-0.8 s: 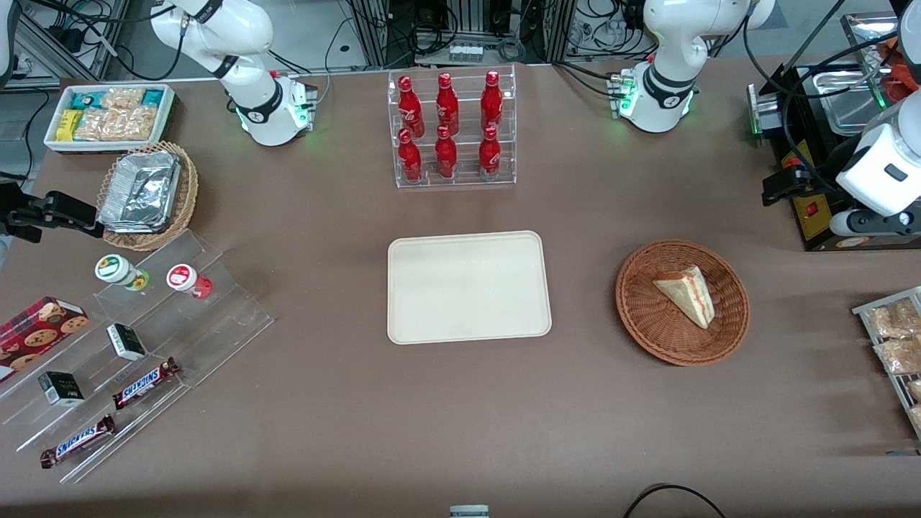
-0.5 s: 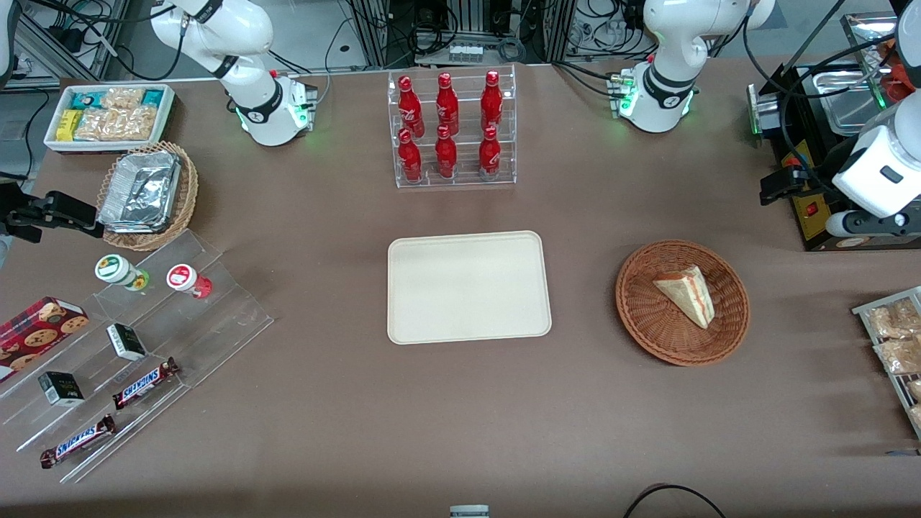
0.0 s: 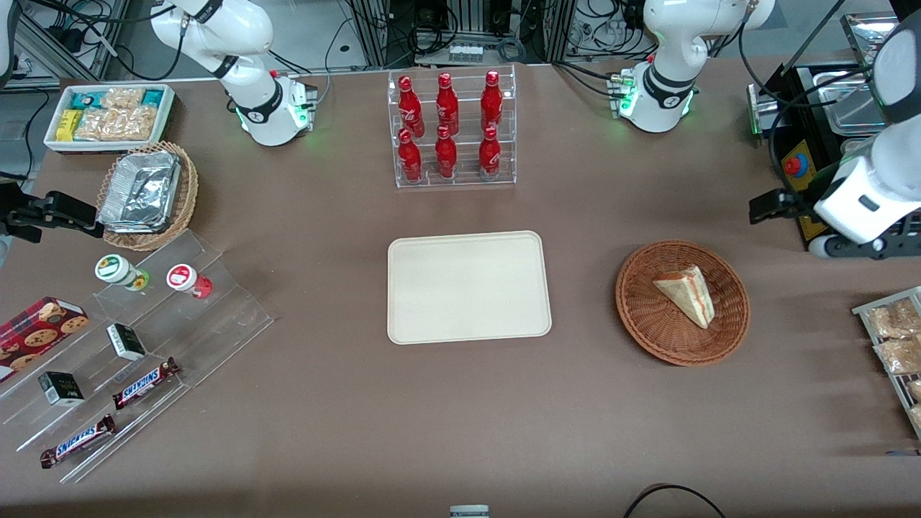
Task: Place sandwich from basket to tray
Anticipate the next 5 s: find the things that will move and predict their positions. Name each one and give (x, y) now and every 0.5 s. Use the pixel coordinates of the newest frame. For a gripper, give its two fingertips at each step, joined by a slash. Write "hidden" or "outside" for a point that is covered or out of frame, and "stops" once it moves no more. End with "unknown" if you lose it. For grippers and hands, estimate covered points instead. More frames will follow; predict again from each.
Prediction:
triangular sandwich: (688, 295) (688, 295) (688, 295) (688, 295) (688, 295) (688, 295) (688, 295) (688, 295) (680, 290) (643, 282) (573, 278)
gripper: (753, 220)/(808, 218) (724, 252)/(773, 249) (703, 268)/(746, 258) (691, 281)/(723, 257) (685, 287)/(714, 262) (678, 293)/(707, 269) (673, 294)/(702, 270) (677, 290)/(692, 277) (681, 281)/(689, 275) (638, 264)/(644, 261) (566, 252)/(573, 251)

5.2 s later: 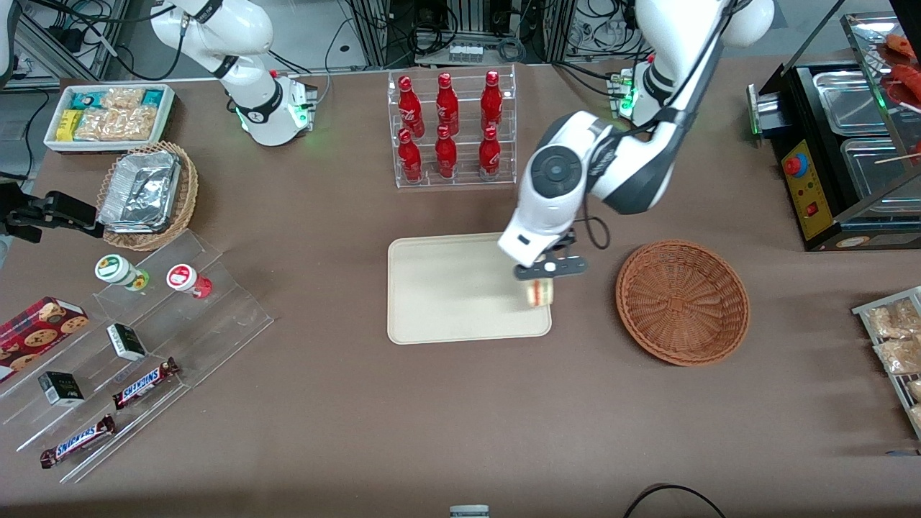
triangular sandwich: (537, 278) (512, 283) (487, 288) (471, 289) (468, 287) stops
gripper: (535, 254)/(542, 253) (491, 262)/(498, 261) (472, 269)/(478, 269) (467, 273)/(473, 272) (464, 269)/(470, 269) (456, 267)/(470, 265) (440, 267)/(479, 262) (449, 257)/(493, 253) (510, 255)/(558, 250) (602, 253)/(653, 255) (677, 234)/(729, 239)

